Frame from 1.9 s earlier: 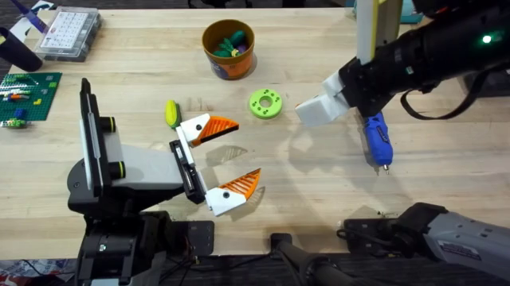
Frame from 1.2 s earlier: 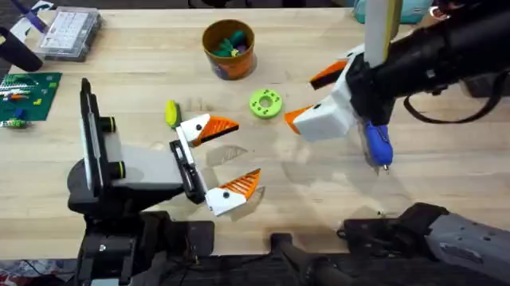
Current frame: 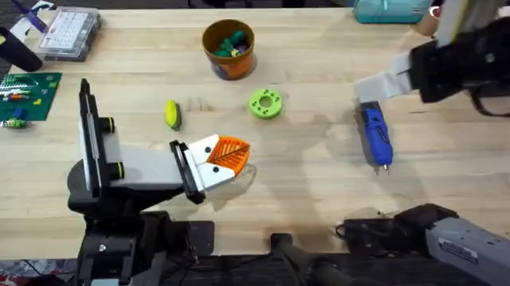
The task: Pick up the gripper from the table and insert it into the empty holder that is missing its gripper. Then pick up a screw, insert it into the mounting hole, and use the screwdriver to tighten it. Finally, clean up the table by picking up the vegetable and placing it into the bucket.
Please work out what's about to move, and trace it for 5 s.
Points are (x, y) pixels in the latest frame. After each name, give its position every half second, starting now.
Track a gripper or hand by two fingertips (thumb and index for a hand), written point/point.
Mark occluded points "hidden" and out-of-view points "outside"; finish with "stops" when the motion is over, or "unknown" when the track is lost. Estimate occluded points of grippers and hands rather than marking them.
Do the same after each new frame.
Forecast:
blue electric screwdriver: (375, 131) (375, 131) (375, 131) (375, 131) (375, 131) (375, 131) (375, 130) (380, 87) (363, 27) (316, 2) (259, 2)
right gripper: (357, 93)/(390, 73) (360, 100)/(394, 83) (351, 113)/(386, 105) (351, 122)/(388, 120) (344, 122)/(383, 119) (349, 122)/(384, 120) (358, 119)/(383, 119) (366, 75)/(390, 75) outside outside outside

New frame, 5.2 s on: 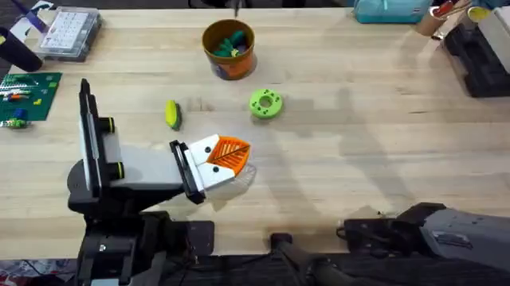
blue electric screwdriver: (236, 2) (211, 10) (192, 20) (189, 22) (181, 34) (177, 46) (172, 55) (167, 64) (164, 71) stops
right gripper: outside outside outside outside (152, 20)/(169, 2) (156, 50)/(171, 11) (156, 71)/(169, 28) (153, 82)/(165, 38) (152, 87)/(162, 45) stops

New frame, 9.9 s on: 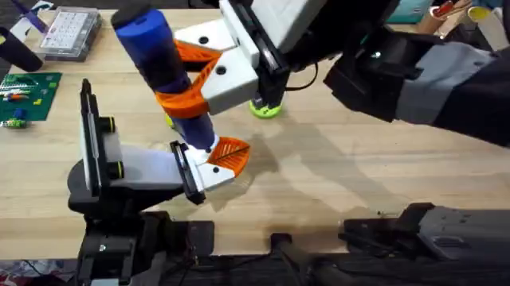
blue electric screwdriver: (166, 75) (167, 76) (221, 37) (271, 25) (314, 56) (338, 79) (337, 82) stops
left gripper: (249, 145)/(250, 147) (249, 145)/(250, 147) (249, 145)/(250, 147) (249, 144)/(250, 147) (249, 144)/(250, 146) (248, 143)/(250, 147) (243, 134)/(254, 157) (231, 112)/(256, 150) (196, 80)/(237, 104) (147, 44)/(198, 50) (119, 73)/(170, 68)
right gripper: (155, 94)/(164, 50) (156, 93)/(165, 50) (202, 37)/(216, 19) (248, 20)/(264, 13) (297, 59)/(306, 44) (325, 89)/(330, 68) (324, 104)/(331, 67) (329, 90)/(336, 53) (335, 52)/(355, 19) (338, 19)/(368, 0) (337, 15)/(369, 0)

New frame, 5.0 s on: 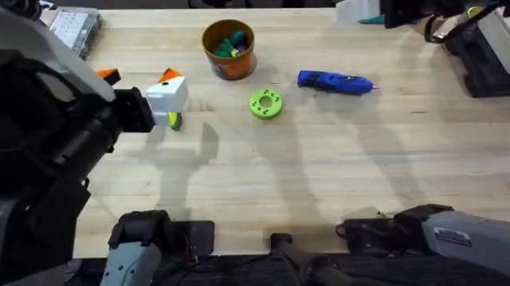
yellow and green toy corn: (173, 114) (173, 114) (172, 113) (177, 93) (187, 61) (196, 28) (214, 17) (227, 28) (231, 42) (229, 44) (226, 45)
left gripper: (119, 73)/(170, 68) (135, 100)/(186, 98) (143, 114)/(190, 106) (155, 99)/(195, 91) (170, 65)/(200, 59) (186, 30)/(206, 27) (205, 20)/(221, 18) (210, 27)/(237, 23) (198, 35)/(242, 30) (188, 47)/(232, 44) (177, 60)/(222, 57)

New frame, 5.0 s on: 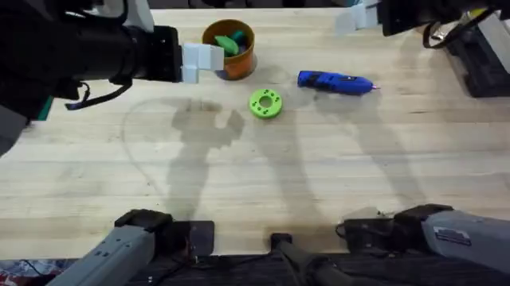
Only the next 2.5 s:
blue electric screwdriver: (336, 83) (336, 83) (336, 83) (332, 107) (328, 132) (326, 147)
left gripper: (177, 60)/(222, 57) (177, 60)/(222, 57) (170, 68)/(215, 66) (159, 72)/(205, 71) (149, 76)/(195, 76) (143, 79)/(189, 79)
right gripper: (336, 25)/(367, 3) (336, 25)/(367, 3) (352, 38)/(387, 17) (362, 52)/(402, 38) (372, 66)/(417, 58) (378, 75)/(426, 70)
human hand: outside outside (335, 258)/(351, 247) (328, 218)/(347, 208) (322, 178)/(342, 169) (318, 153)/(339, 145)

